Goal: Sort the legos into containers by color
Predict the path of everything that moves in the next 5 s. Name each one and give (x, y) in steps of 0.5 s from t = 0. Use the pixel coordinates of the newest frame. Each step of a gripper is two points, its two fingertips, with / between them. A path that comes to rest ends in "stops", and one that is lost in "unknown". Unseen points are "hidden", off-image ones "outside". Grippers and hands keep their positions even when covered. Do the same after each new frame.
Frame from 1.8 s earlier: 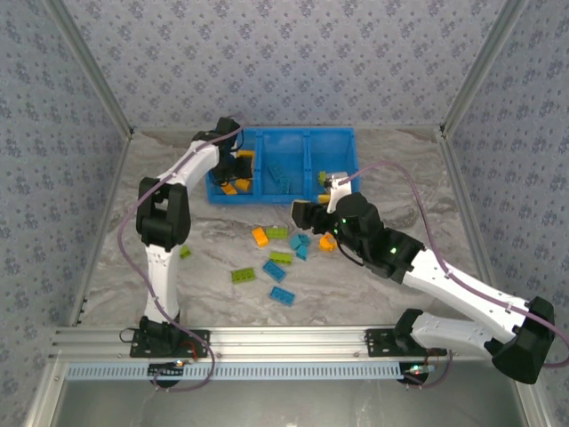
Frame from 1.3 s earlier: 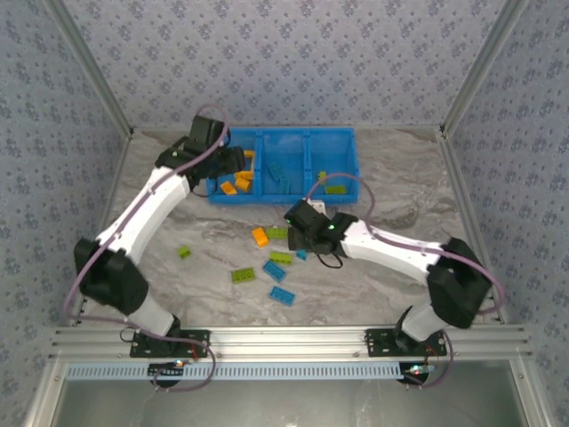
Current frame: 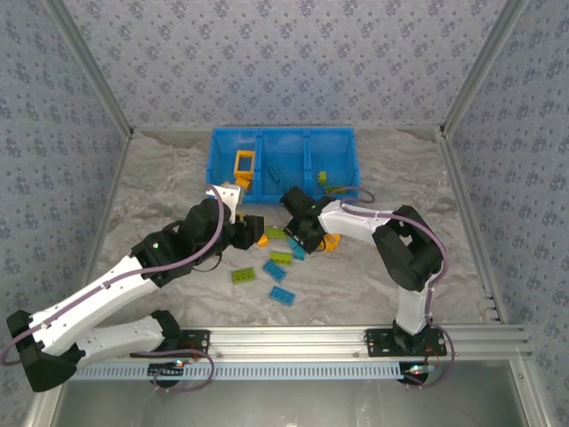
teal lego block: (297, 242) hidden hidden hidden hidden hidden (291, 174) stops
orange lego brick: (260, 237) (260, 237) (260, 237) (260, 237) (260, 237) (260, 237) (260, 237) (259, 237) (253, 225) (240, 190) (232, 171)
robot's left gripper: (242, 216)/(260, 219) (240, 215)/(258, 218) (239, 213)/(257, 216) (239, 212)/(257, 215) (239, 213)/(256, 215) (220, 216)/(238, 215) (234, 237)/(251, 231) (246, 238)/(263, 229) (251, 236)/(258, 232) (229, 184)/(235, 181) (227, 160)/(233, 159)
robot's right gripper: (293, 235)/(305, 246) (298, 233)/(306, 239) (286, 173)/(296, 174) (284, 163)/(293, 163) (282, 167)/(299, 167) (282, 133)/(297, 134) (292, 219)/(312, 212) (300, 236)/(319, 227) (299, 236)/(318, 228) (285, 226)/(305, 219) (279, 199)/(299, 195)

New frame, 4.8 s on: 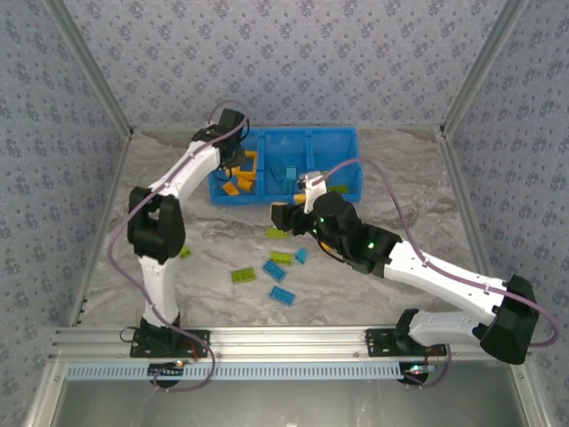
long green lego brick: (276, 232) (276, 232) (276, 232) (276, 232) hidden hidden hidden (279, 237) hidden (333, 178) (336, 177)
robot's left gripper: (225, 162)/(231, 160) (226, 165)/(232, 165) (223, 171)/(236, 170) (208, 147)/(224, 144) (215, 189)/(231, 187) (221, 206)/(235, 204) (221, 206)/(234, 204) (219, 206)/(232, 204) (246, 208)/(259, 209) (270, 202)/(283, 204) (274, 201)/(286, 203)
robot's right gripper: (275, 205)/(295, 199) (278, 200)/(299, 197) (279, 204)/(302, 201) (267, 233)/(290, 231) (273, 233)/(290, 219) (275, 240)/(287, 224) (275, 239)/(282, 228) (275, 238)/(280, 230) (301, 198)/(309, 191) (330, 172)/(341, 170) (333, 171)/(343, 170)

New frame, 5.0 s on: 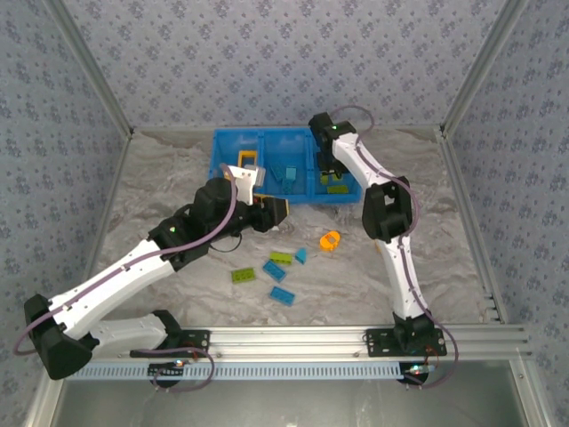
rounded orange lego piece: (330, 240) (330, 240) (330, 240) (330, 240) (329, 240) (326, 241) hidden hidden (232, 166) (230, 164) (228, 162)
robot's left gripper: (274, 201)/(286, 203) (275, 195)/(288, 197) (280, 205)/(294, 208) (308, 219)/(322, 226) (320, 230)/(337, 243) (323, 237)/(333, 245) (258, 173)/(271, 175) (224, 153)/(236, 152) (227, 157)/(238, 157) (225, 159)/(241, 159) (225, 144)/(243, 143)
robot's right gripper: (333, 171)/(343, 170) (330, 174)/(344, 173) (335, 134)/(352, 135) (364, 228)/(381, 224) (357, 243)/(376, 238) (355, 241)/(373, 237) (311, 230)/(328, 223) (284, 206)/(302, 200) (282, 194)/(300, 189) (280, 193)/(299, 189) (285, 207)/(304, 203)

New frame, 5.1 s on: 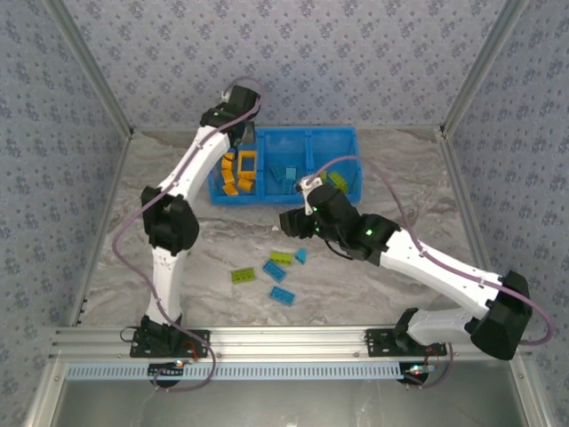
small teal sloped lego: (300, 255) (300, 255) hidden hidden hidden hidden hidden hidden hidden (276, 188) (276, 188)
robot's left gripper: (224, 135)/(243, 134) (224, 151)/(244, 148) (243, 202)/(260, 203) (241, 204)/(257, 205) (243, 208)/(259, 208) (243, 214)/(260, 214) (243, 214)/(260, 215) (243, 214)/(259, 215) (239, 219)/(256, 219) (253, 252)/(272, 252) (259, 279)/(278, 266)
robot's right gripper: (284, 216)/(302, 210) (291, 247)/(307, 234) (299, 262)/(314, 249) (297, 258)/(307, 249) (298, 238)/(306, 232) (277, 182)/(286, 179) (273, 183)/(283, 179) (271, 181)/(284, 177) (282, 146)/(296, 142) (309, 217)/(327, 210) (317, 251)/(334, 243)

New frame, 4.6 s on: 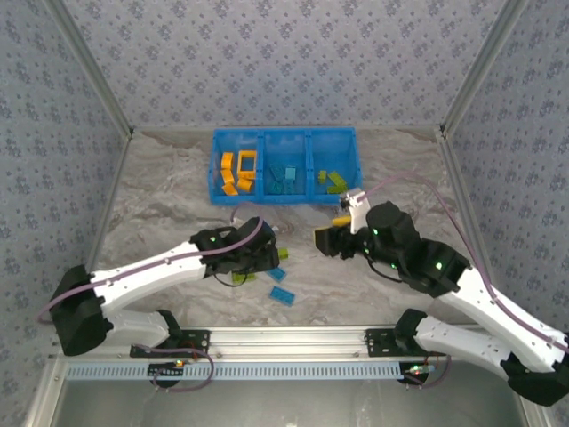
blue lego brick: (274, 270) (274, 270) (274, 270) (276, 269) (278, 268) hidden hidden hidden hidden (285, 157) (285, 157)
robot's left gripper: (253, 262)/(272, 259) (262, 282)/(281, 269) (271, 277)/(287, 266) (274, 276)/(283, 269) (282, 258)/(290, 253) (278, 183)/(287, 180) (285, 153)/(293, 151) (284, 160)/(292, 158) (281, 162)/(293, 160) (266, 125)/(279, 121) (229, 204)/(241, 203)
robot's right gripper: (315, 231)/(333, 223) (317, 251)/(334, 243) (317, 252)/(335, 244) (318, 251)/(335, 244) (321, 243)/(339, 236) (323, 210)/(343, 206) (322, 198)/(341, 196) (323, 197)/(342, 196) (324, 199)/(343, 199) (294, 228)/(318, 223) (274, 253)/(289, 236)

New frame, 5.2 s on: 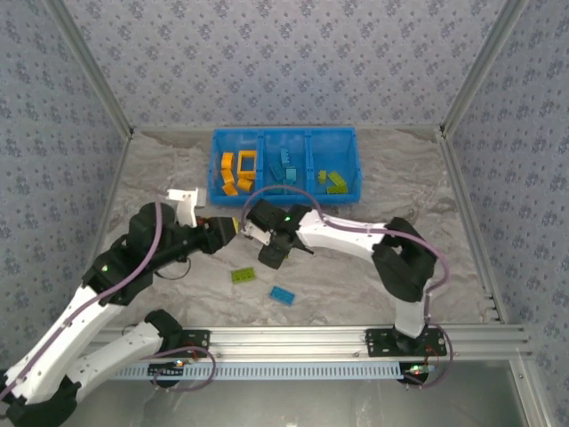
long green lego brick: (277, 254) hidden hidden hidden hidden (325, 164) stops
robot's left gripper: (225, 221)/(236, 221) (221, 224)/(232, 224) (231, 223)/(241, 224) (267, 220)/(277, 221) (274, 222)/(284, 223) (275, 223)/(284, 224) (289, 218)/(300, 218) (336, 235)/(352, 232) (368, 239)/(386, 236) (370, 239)/(388, 237) (374, 245)/(394, 245)
robot's right gripper: (270, 259)/(281, 238) (275, 260)/(279, 248) (287, 231)/(291, 226) (328, 170)/(334, 168) (325, 156)/(331, 155) (322, 159)/(334, 157) (336, 137)/(349, 136) (370, 181)/(390, 183) (389, 219)/(409, 222) (388, 224)/(407, 228) (390, 225)/(410, 229)

